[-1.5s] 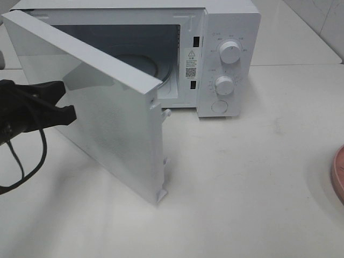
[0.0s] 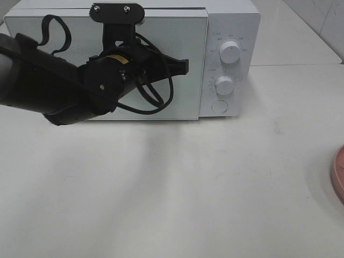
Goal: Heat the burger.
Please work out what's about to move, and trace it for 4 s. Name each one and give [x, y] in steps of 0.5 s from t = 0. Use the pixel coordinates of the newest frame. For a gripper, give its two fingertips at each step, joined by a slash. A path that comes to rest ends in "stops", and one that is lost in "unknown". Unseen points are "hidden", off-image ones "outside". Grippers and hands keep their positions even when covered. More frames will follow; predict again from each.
black robot gripper: [187, 69]/[187, 63] [184, 63]/[184, 58] [174, 99]/[176, 93] [156, 139]/[158, 133] outside outside outside outside outside

